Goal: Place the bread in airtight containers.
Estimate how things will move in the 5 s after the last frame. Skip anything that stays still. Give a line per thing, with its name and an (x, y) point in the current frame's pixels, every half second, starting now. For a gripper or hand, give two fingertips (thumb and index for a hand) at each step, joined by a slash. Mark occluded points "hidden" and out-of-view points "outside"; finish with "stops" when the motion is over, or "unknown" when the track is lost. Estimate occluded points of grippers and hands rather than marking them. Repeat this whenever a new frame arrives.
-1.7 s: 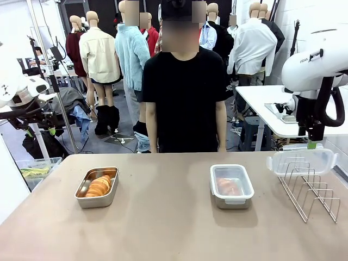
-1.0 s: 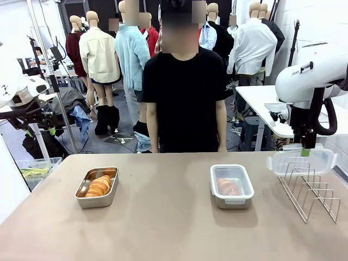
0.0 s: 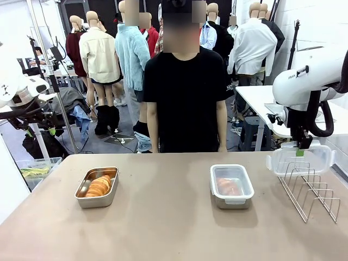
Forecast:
clear plastic lid: (301, 160) (300, 158) (301, 151) (301, 139) (302, 127) (291, 111) (260, 107) (247, 104) (240, 102) (237, 100) (237, 100)
metal wire rack: (308, 190) (308, 190) (306, 188) (303, 184) (300, 180) stops
hand on the left: outside outside outside outside outside outside (162, 157)/(158, 163) (183, 139)/(183, 145) (209, 117)/(213, 122) (230, 106)/(232, 102) (228, 107)/(230, 101)
hand on the right: (219, 156)/(222, 162) (219, 156)/(222, 162) (219, 156)/(222, 162) (219, 156)/(222, 162) (219, 156)/(222, 162) (219, 156)/(222, 162) (219, 156)/(222, 162) (221, 156)/(224, 162) (222, 156)/(226, 162) (227, 155)/(230, 161) (236, 154)/(239, 160)
robot's right gripper: (297, 150)/(300, 156) (299, 152)/(299, 154) (299, 152)/(300, 154) (299, 150)/(300, 151) (304, 122)/(305, 124) (289, 102)/(289, 103) (261, 99)/(260, 98) (248, 89)/(246, 88) (240, 96)/(238, 95) stops

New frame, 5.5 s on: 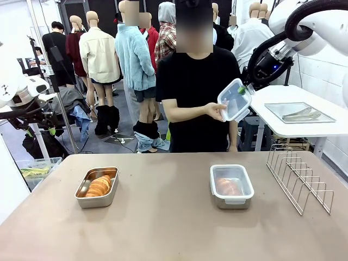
clear plastic lid: (235, 101) (198, 102) (177, 106) (159, 111) (148, 114) (154, 115) (159, 117) (135, 124) (111, 146) (97, 172) (96, 181)
hand on the left: (226, 107)/(227, 101) (190, 110)/(193, 111) (170, 114)/(175, 114) (153, 118)/(160, 116) (143, 121)/(150, 117) (149, 122)/(156, 118) (153, 124)/(161, 121) (127, 131)/(133, 130) (98, 148)/(94, 155) (81, 174)/(71, 180) (82, 184)/(71, 194)
hand on the right: (229, 154)/(232, 160) (224, 155)/(228, 161) (222, 156)/(226, 162) (221, 156)/(224, 162) (220, 156)/(223, 162) (223, 156)/(226, 162) (219, 153)/(221, 159) (170, 138)/(170, 145) (127, 145)/(124, 152) (111, 169)/(119, 177) (108, 179)/(116, 186)
robot's right gripper: (242, 94)/(239, 93) (272, 89)/(263, 87) (311, 97)/(306, 102) (311, 115)/(312, 123) (312, 111)/(313, 119) stops

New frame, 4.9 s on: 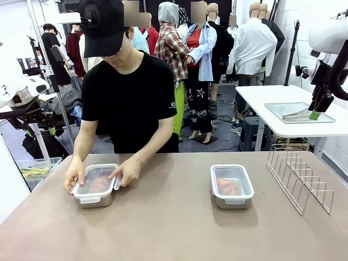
hand on the left: (82, 183)/(71, 192) (80, 186)/(74, 200) (82, 188)/(78, 203) (86, 189)/(82, 202) (90, 190)/(86, 202) (97, 191)/(92, 203) (103, 192)/(96, 203) (100, 190)/(86, 200) (126, 141)/(122, 145) (149, 155)/(146, 160) (145, 157)/(142, 163)
hand on the right: (109, 177)/(119, 184) (103, 183)/(105, 192) (101, 182)/(99, 193) (102, 175)/(98, 187) (104, 168)/(96, 182) (101, 169)/(97, 180) (100, 170)/(99, 178) (104, 169)/(104, 174) (196, 143)/(202, 146) (214, 155)/(218, 160) (213, 156)/(217, 162)

